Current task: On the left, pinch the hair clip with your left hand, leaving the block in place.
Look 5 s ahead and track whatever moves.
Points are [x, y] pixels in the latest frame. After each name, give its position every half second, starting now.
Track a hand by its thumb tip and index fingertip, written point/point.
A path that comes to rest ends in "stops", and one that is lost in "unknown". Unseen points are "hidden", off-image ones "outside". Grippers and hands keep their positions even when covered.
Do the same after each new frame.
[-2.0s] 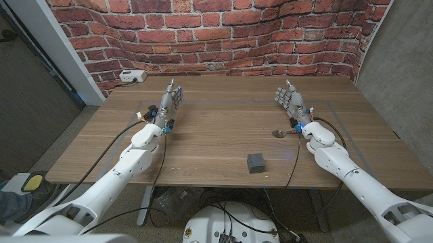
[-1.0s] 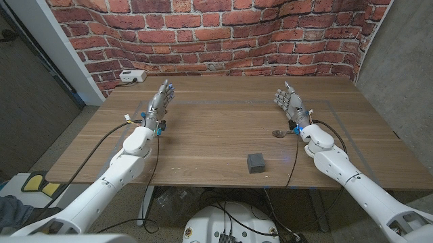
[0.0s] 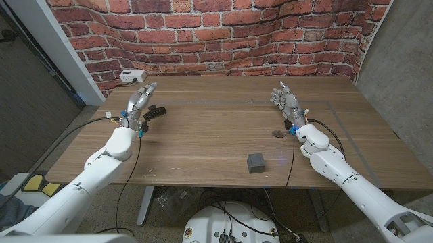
left robot hand: [156, 83]/[152, 85] [151, 83]/[146, 84] [153, 86]/[141, 84] [155, 91]/[141, 84] [156, 97]/[143, 87] [154, 101]/[144, 90] [153, 104]/[143, 92] [152, 105]/[142, 92] [151, 106]/[142, 93] [153, 108]/[145, 95] [154, 114]/[147, 99]

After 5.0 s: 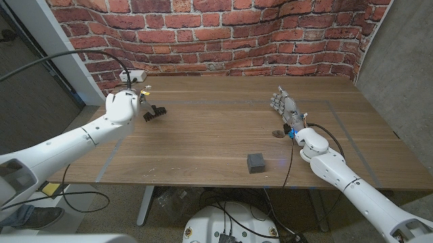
left robot hand: [154, 114]/[147, 99] [155, 114]/[149, 103] [154, 113]/[149, 103] [155, 113]/[150, 104] [156, 114]/[152, 105] [157, 114]/[153, 106] [158, 113]/[154, 105] [159, 111]/[155, 104] [160, 109]/[156, 102] stops

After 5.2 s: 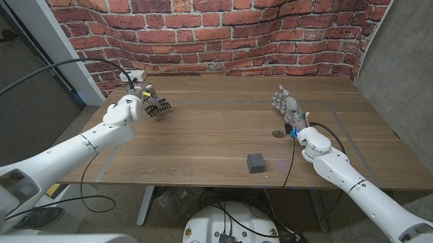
left robot hand: [160, 107]/[158, 101] [161, 107]/[158, 101] [161, 107]/[158, 101] [160, 107]/[158, 102] [158, 108]/[156, 103] [157, 109]/[154, 103] [156, 108]/[152, 103] [157, 108]/[150, 103] stops

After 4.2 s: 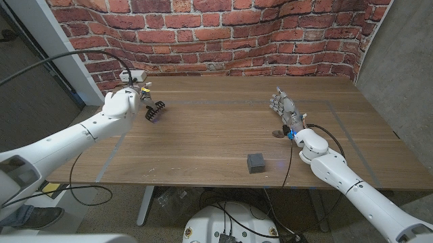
left robot hand: [157, 109]/[150, 105] [157, 110]/[150, 106] [157, 111]/[150, 107] [158, 112]/[150, 108] [159, 112]/[150, 106] [161, 111]/[150, 105] [166, 105]/[154, 100] [171, 98]/[159, 94] [177, 86]/[166, 85] [174, 74]/[164, 78] [168, 67]/[170, 72]
right robot hand: [277, 87]/[273, 95] [277, 88]/[273, 96] [277, 89]/[273, 97] [277, 90]/[273, 98] [277, 90]/[273, 98] [277, 90]/[273, 99] [277, 90]/[272, 99] [277, 90]/[272, 99] [279, 89]/[274, 97] [281, 86]/[275, 93] [283, 81]/[276, 87]

